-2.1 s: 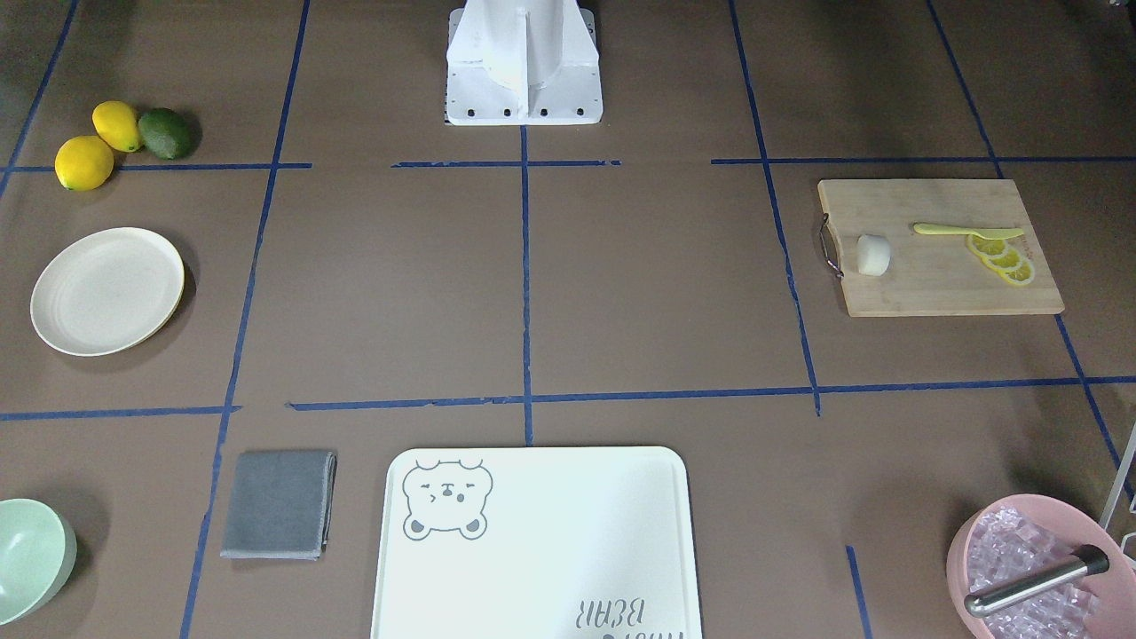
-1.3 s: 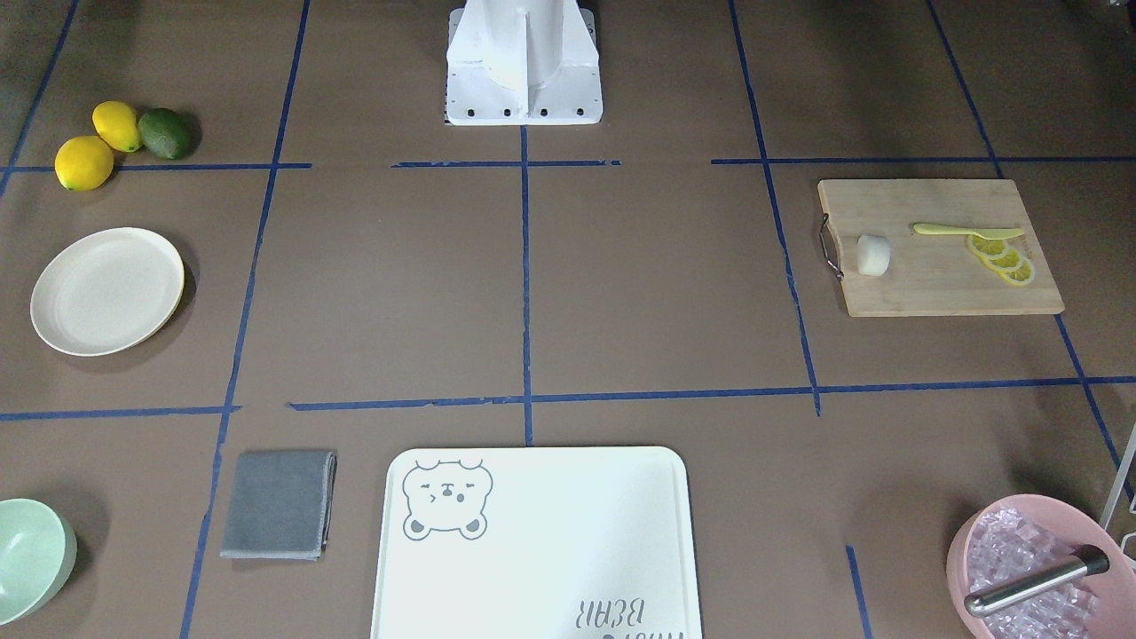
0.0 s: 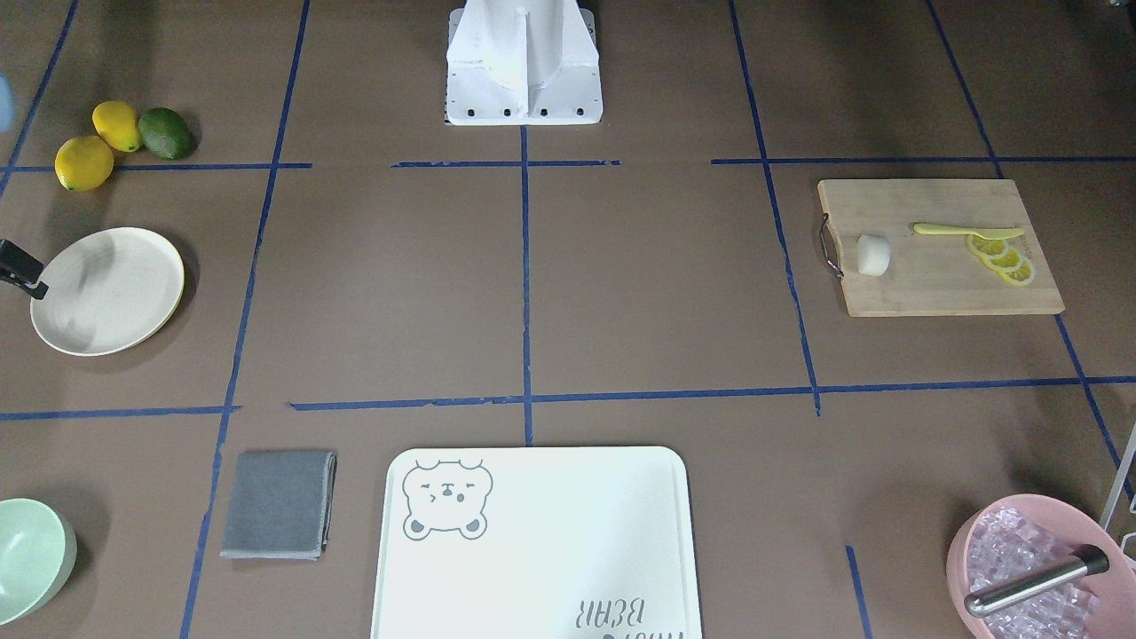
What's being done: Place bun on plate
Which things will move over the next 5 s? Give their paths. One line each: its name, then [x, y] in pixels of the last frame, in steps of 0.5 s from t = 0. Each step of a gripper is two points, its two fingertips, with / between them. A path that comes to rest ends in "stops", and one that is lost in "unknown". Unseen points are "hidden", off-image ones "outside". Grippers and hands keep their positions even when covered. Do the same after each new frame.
round white plate: [107, 291] [107, 291] [107, 291] [114, 287] [147, 271] [314, 269] [480, 271] [507, 276] [520, 279] stops
robot's left gripper: outside outside outside outside outside outside outside outside outside outside/[1134, 206] [1075, 195]/[1010, 195]
robot's right gripper: [44, 296]/outside [61, 295]/[1, 293] [69, 292]/[17, 291] [60, 289]/[52, 289] [79, 266]/[76, 266] [243, 266]/[240, 266] [433, 257]/[431, 257] [463, 259]/[460, 259] [475, 261]/[443, 260] [420, 268]/[355, 263] [269, 271]/[187, 275]

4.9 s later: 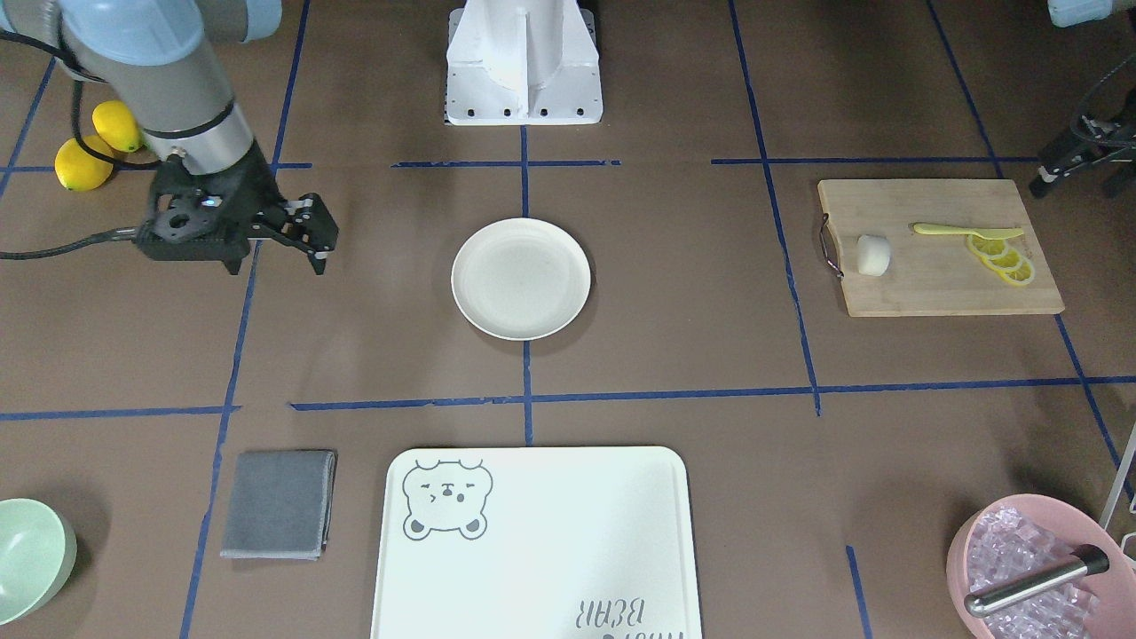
small white bun: [873, 254] [873, 254] [873, 254] [873, 254] [873, 254] [873, 254] [875, 255] [876, 255] [867, 249] [847, 236] [741, 223]
robot's left gripper: [1106, 195]/[1039, 195] [1003, 205]/[942, 205] [927, 232]/[870, 232] [905, 244]/[849, 243] [897, 254]/[843, 254] [896, 254]/[845, 254] [890, 253]/[850, 253] [887, 252]/[857, 253] [879, 252]/[861, 252] [857, 233]/[841, 233] [739, 215]/[722, 216]
robot's right gripper: [321, 271]/[243, 271] [82, 274]/outside outside outside outside outside outside outside outside outside outside

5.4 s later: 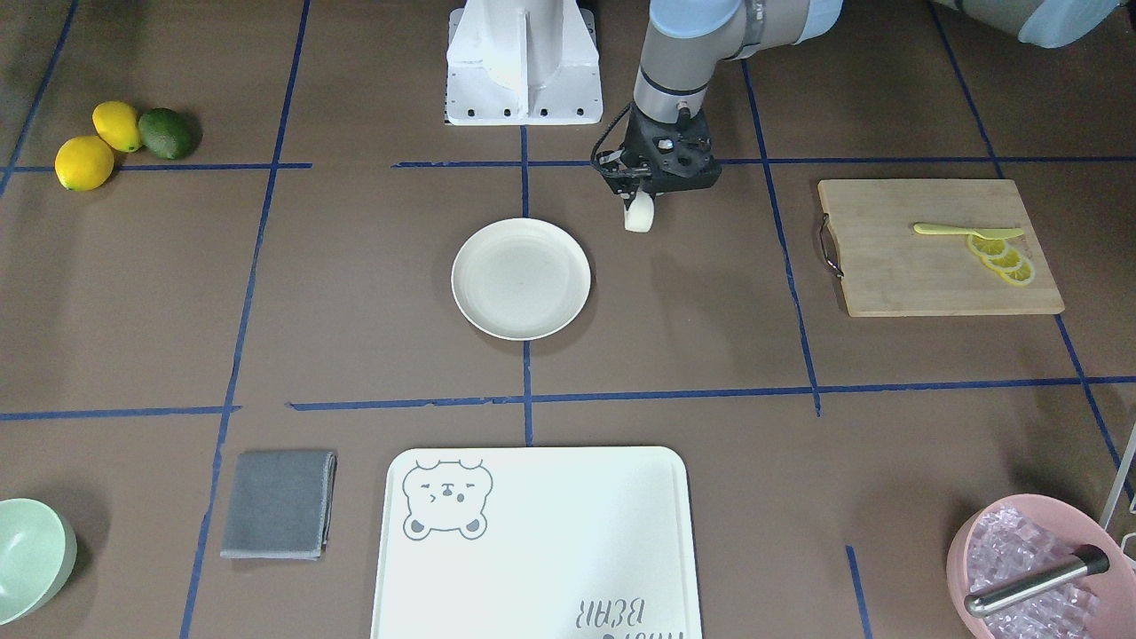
small white bun: [639, 211] [579, 218] [540, 242] [520, 255] stops
robot's left gripper: [647, 206]/[631, 207] [573, 198]/[557, 200] [528, 226]/[512, 227] [531, 256]/[515, 258] [534, 258]/[512, 260] [551, 257]/[496, 261] [633, 254]/[568, 260] [827, 250]/[755, 249] [1059, 261]/[980, 251] outside outside

